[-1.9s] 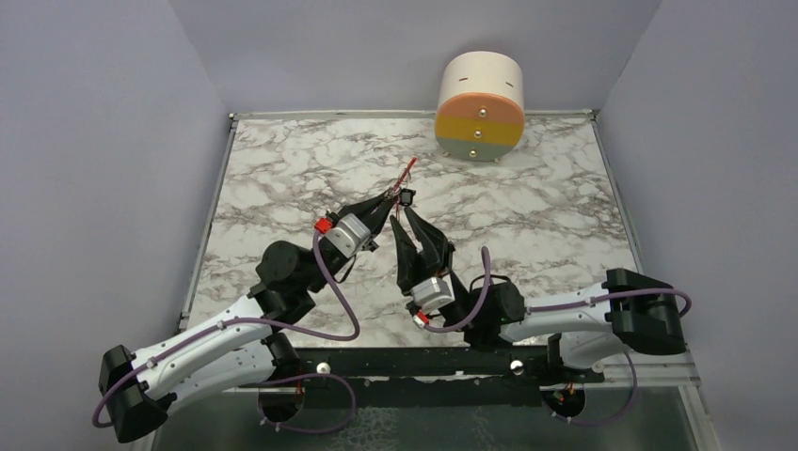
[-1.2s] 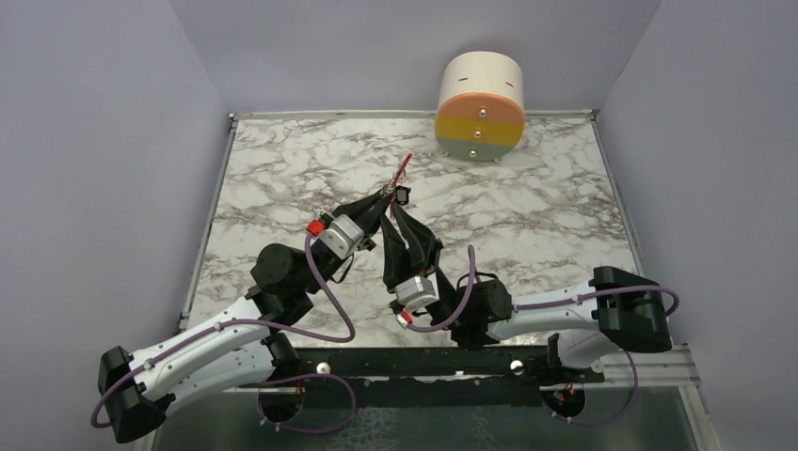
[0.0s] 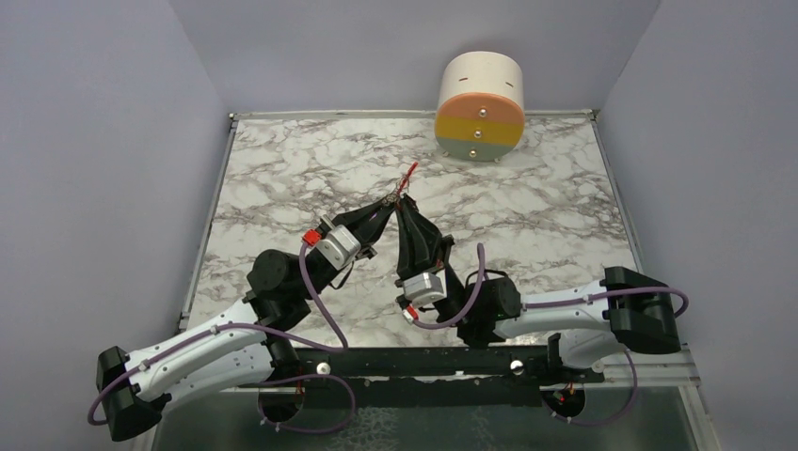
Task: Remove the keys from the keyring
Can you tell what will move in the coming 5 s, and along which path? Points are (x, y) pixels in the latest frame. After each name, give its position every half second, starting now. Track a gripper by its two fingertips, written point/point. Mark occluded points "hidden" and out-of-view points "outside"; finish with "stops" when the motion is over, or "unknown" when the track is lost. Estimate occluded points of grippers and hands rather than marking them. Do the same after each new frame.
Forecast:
metal keyring holder with red handle: (403, 184) (401, 182) (405, 184) (402, 184) (401, 179) (404, 177) (405, 175) (403, 173) (399, 172) (394, 171) (389, 176)
key with red tag: (401, 204) (405, 203) (416, 203) (417, 203) (416, 203) (419, 206) (410, 210) (403, 212) (398, 210) (394, 208) (401, 206)
robot's left gripper: (398, 197)/(399, 198) (396, 195)/(398, 197) (397, 197)/(399, 198) (395, 197)/(397, 198) (397, 190)/(399, 192) (400, 189)/(402, 190) (399, 185)/(401, 187) (400, 184)/(402, 185) (401, 183)/(403, 184) (396, 179)/(398, 181) (390, 186)/(391, 187)
robot's right gripper: (396, 201)/(399, 200) (404, 199)/(406, 199) (419, 197)/(421, 196) (416, 198)/(418, 197) (417, 199)/(419, 198) (422, 203)/(424, 202) (408, 209)/(410, 207) (398, 210)/(400, 208) (395, 211)/(396, 209) (389, 206)/(391, 204) (397, 199)/(399, 197)

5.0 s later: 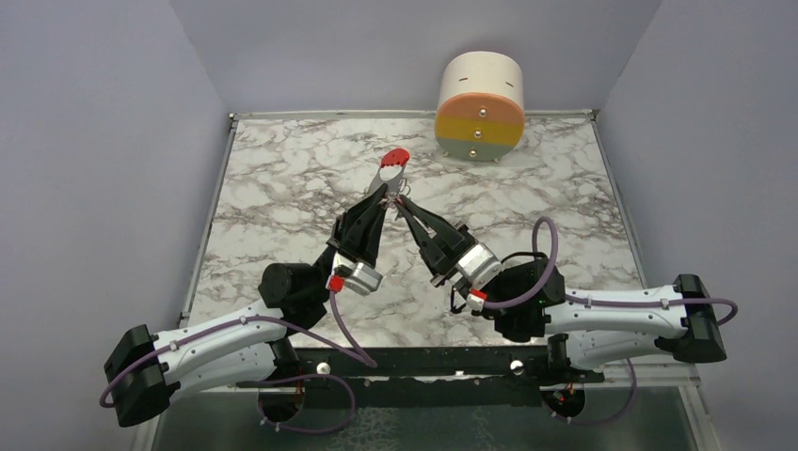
metal keyring holder with red handle: (389, 176) (388, 176) (387, 173) (461, 199) (463, 198) (443, 187) (447, 203) (458, 227) (425, 213) (428, 236) (422, 225)
key with red tag: (401, 206) (410, 206) (413, 200) (470, 173) (487, 170) (477, 178) (477, 184) (472, 195) (456, 205) (450, 207) (444, 210)
key with black tag: (403, 209) (406, 209) (409, 204) hidden hidden hidden hidden hidden (449, 209) hidden hidden
robot's left gripper: (390, 186)/(391, 187) (389, 187)/(391, 188) (389, 182)/(391, 183) (377, 179)/(400, 198) (370, 149)/(400, 170) (337, 60)/(365, 76) (385, 99)/(408, 142) (416, 144)/(413, 188) (409, 130)/(406, 176) (431, 168)/(417, 213) (432, 196)/(417, 239)
robot's right gripper: (398, 199)/(399, 197) (410, 200)/(412, 198) (413, 195)/(415, 193) (476, 162)/(478, 161) (488, 163)/(490, 162) (476, 174)/(478, 172) (472, 179)/(474, 177) (474, 190)/(476, 188) (451, 200)/(453, 198) (448, 204)/(450, 202) (444, 208)/(446, 205)

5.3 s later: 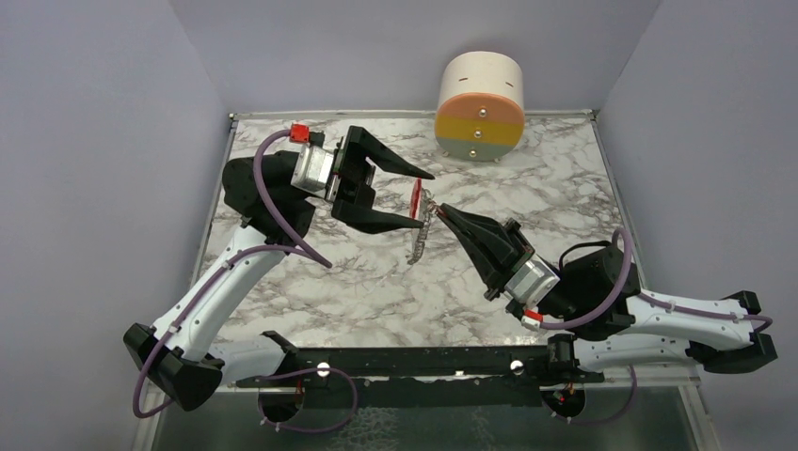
metal keyring holder with red handle: (419, 218) (421, 238) (420, 232) (419, 227) (415, 228) (421, 237) (417, 229) (421, 231) (422, 234) (419, 236) (416, 239)
robot's left gripper: (433, 178)/(423, 221) (441, 176)/(431, 215) (440, 186)/(430, 217) (439, 192)/(429, 222) (439, 198)/(429, 225) (441, 200)/(431, 226) (441, 201)/(432, 224) (441, 200)/(432, 224) (440, 203)/(434, 220) stops

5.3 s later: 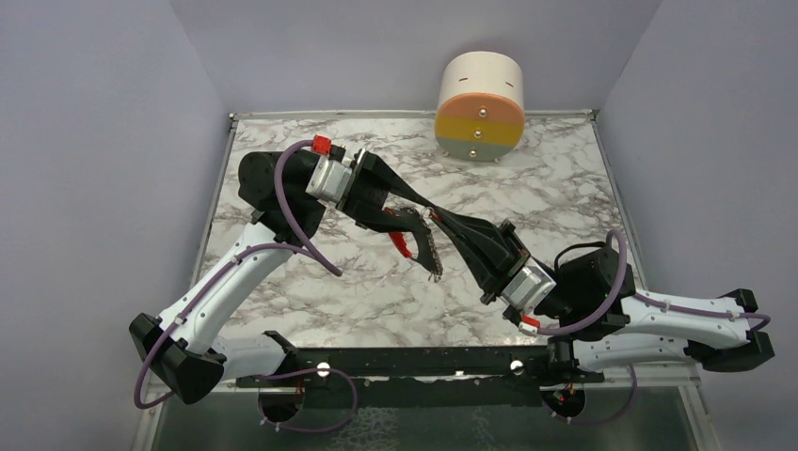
metal keyring holder with red handle: (414, 240) (416, 242) (416, 242) (414, 242) (411, 242) (415, 242) (408, 235) (412, 242) (422, 259) (413, 258) (409, 262)
key with red tag: (434, 216) (434, 218) (433, 217) (434, 219) (434, 227) (433, 229) (420, 227) (416, 222) (416, 215) (410, 220) (404, 227)
key with black tag: hidden hidden hidden hidden hidden hidden (419, 238) (418, 235) (421, 242) (403, 257) (393, 261)
robot's left gripper: (438, 210)/(430, 229) (437, 214)/(432, 227) (437, 214)/(432, 227) (437, 213)/(432, 226) (439, 214)/(433, 227) (439, 214)/(433, 226) (436, 203)/(432, 216) (429, 213)/(427, 219) (426, 216)/(426, 217) (418, 218)/(418, 219) (410, 226)/(409, 227)
robot's right gripper: (433, 211)/(435, 208) (434, 211)/(436, 209) (432, 212)/(434, 210) (432, 216)/(434, 214) (433, 228)/(434, 226) (433, 231)/(434, 229) (424, 261)/(429, 239) (479, 225)/(482, 219) (444, 217)/(446, 215) (454, 209)/(459, 204) (475, 215)/(484, 202)

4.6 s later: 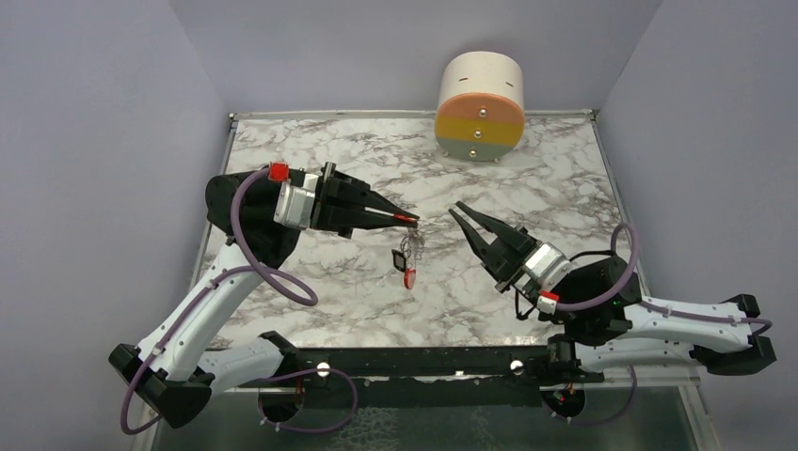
metal keyring holder with red handle: (411, 258) (408, 263) (394, 253) (394, 249) (406, 239) (405, 235) (407, 230) (401, 238) (402, 238) (411, 231) (419, 223)
key with red tag: (409, 221) (403, 229) (409, 216) (415, 205) (416, 196) (416, 194) (416, 194) (416, 197) (415, 198) (415, 194) (415, 183)
key with black tag: (399, 260) (392, 262) (397, 244) (400, 239) (397, 236) (394, 233) (397, 229) (393, 233) (394, 233) (405, 225) (416, 216)
robot's left gripper: (417, 219)/(417, 220) (408, 227)/(408, 228) (416, 215)/(415, 216) (420, 204)/(420, 205) (420, 195)/(420, 195) (420, 194)/(420, 195) (420, 194)/(420, 195) (420, 196)/(420, 197) (419, 199)/(419, 199) (418, 195)/(418, 196) (419, 181)/(419, 182)
robot's right gripper: (452, 208)/(456, 203) (479, 216)/(488, 203) (416, 248)/(418, 242) (407, 248)/(413, 238) (426, 233)/(434, 222) (413, 220)/(424, 210) (408, 217)/(419, 207) (407, 215)/(419, 206) (409, 209)/(415, 205) (415, 205)/(417, 204) (426, 204)/(428, 203)

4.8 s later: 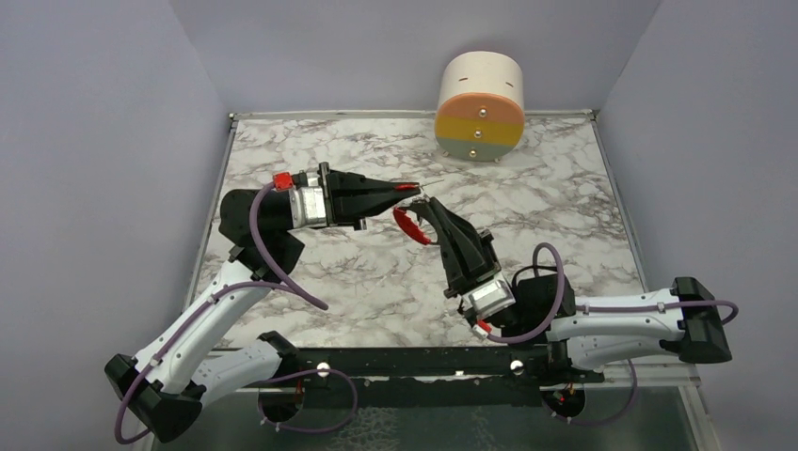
metal keyring holder with red handle: (421, 224) (416, 221) (413, 213) (404, 209) (394, 207) (389, 208) (394, 215) (396, 221) (391, 221) (388, 215) (391, 211)
key with red tag: (415, 186) (415, 181) (412, 170) (410, 167) (407, 167) (405, 168) (404, 169) stops
key with black tag: (419, 218) (413, 214) (401, 210) (396, 209) (394, 208) (393, 209) (393, 212) stops
robot's left gripper: (417, 183)/(417, 184) (419, 179)/(419, 179) (417, 167)/(417, 167) (413, 168)/(413, 169) (409, 168)/(409, 168) (409, 167)/(409, 168) (409, 167)/(409, 168) (406, 173)/(406, 174) stops
robot's right gripper: (427, 202)/(429, 200) (434, 208)/(436, 207) (435, 214)/(437, 212) (383, 213)/(393, 204) (408, 196)/(418, 190) (408, 195)/(417, 189) (409, 194)/(418, 188) (426, 187)/(437, 182) (420, 190)/(425, 186) (401, 194)/(406, 189) (390, 199)/(400, 191)

